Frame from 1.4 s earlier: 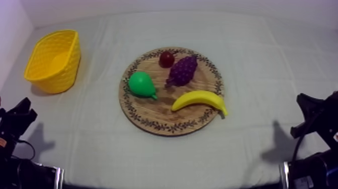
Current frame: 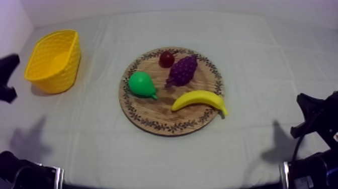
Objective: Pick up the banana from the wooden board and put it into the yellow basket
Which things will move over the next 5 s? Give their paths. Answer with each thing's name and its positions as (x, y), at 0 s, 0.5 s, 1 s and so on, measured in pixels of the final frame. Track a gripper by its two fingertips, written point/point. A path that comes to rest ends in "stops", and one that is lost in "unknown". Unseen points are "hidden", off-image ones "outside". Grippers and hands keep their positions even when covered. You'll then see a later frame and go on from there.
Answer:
yellow toy banana: (200, 100) (200, 100) (200, 100) (200, 100) (200, 100) (200, 100) (200, 100) (200, 100) (200, 101) (188, 82) (159, 34)
robot's left gripper: (19, 61)/(19, 61) outside (175, 39)/(175, 39) (174, 82)/(174, 83) (165, 83)/(172, 91) (164, 82)/(179, 100) (169, 81)/(182, 97) (186, 81)/(194, 97) (194, 86)/(200, 100) (196, 94)/(201, 105) (175, 43)/(184, 52)

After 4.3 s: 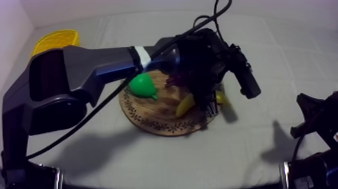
yellow toy banana: (200, 101) (171, 53) (131, 15) (58, 17) (48, 40) (54, 50) (59, 59) (59, 61) stops
robot's left gripper: (194, 93)/(199, 104) (194, 72)/(200, 82) (114, 7)/(124, 13) (46, 19)/(55, 20) (44, 44)/(52, 44) (52, 62)/(60, 62) (54, 62)/(64, 62) (59, 57)/(62, 57) (51, 46)/(51, 46) (30, 90)/(30, 90) (33, 104)/(33, 104)

